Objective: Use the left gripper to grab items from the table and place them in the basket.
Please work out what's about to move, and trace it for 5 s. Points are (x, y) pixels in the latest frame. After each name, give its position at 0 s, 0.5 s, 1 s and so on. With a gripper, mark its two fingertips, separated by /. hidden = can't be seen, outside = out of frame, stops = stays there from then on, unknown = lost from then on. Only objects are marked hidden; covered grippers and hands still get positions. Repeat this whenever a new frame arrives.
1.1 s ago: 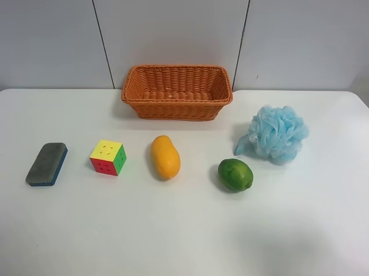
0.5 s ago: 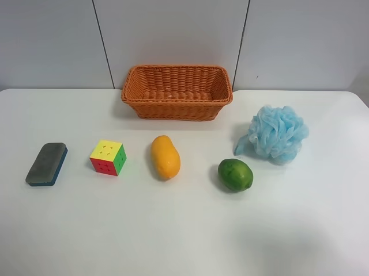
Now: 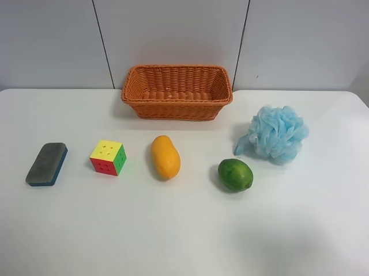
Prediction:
Rubik's cube: (108, 158) (108, 158) (108, 158) (108, 158) (108, 158) (108, 158) (108, 158) (108, 159) (106, 155) (102, 129) (106, 84)
black robot gripper: outside outside outside outside (81, 139)/(125, 146) (85, 149)/(127, 156) (90, 160)/(129, 167) (94, 157)/(122, 164) (92, 153)/(121, 161) (86, 126)/(118, 135) (89, 80)/(124, 91)

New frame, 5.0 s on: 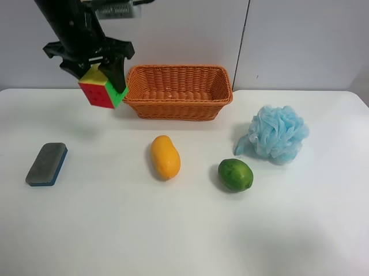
Rubik's cube: (103, 86) (137, 56) (155, 72) (165, 86) (167, 92) (171, 91) (174, 90) stops
black robot gripper: (86, 83)/(121, 93) (122, 55)/(152, 62) (143, 69)/(168, 74) (153, 83)/(175, 88) (150, 86)/(173, 91) (129, 77)/(158, 80) (107, 67)/(144, 70) (58, 82)/(102, 86) (11, 130)/(35, 136) outside outside

